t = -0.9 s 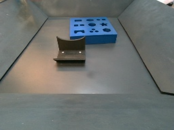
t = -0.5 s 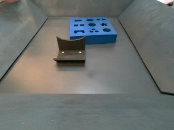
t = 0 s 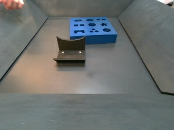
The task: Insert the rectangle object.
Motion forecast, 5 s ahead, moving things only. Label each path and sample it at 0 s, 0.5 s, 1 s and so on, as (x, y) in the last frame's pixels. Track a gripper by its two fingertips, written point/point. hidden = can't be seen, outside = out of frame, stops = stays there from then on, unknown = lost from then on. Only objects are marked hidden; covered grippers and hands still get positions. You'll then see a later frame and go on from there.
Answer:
light blue rectangular peg: hidden hidden hidden hidden hidden hidden (80, 0) (79, 6) (78, 10) stops
robot gripper: outside outside outside outside outside outside outside (79, 5)/(79, 4) (78, 9)/(78, 8) stops

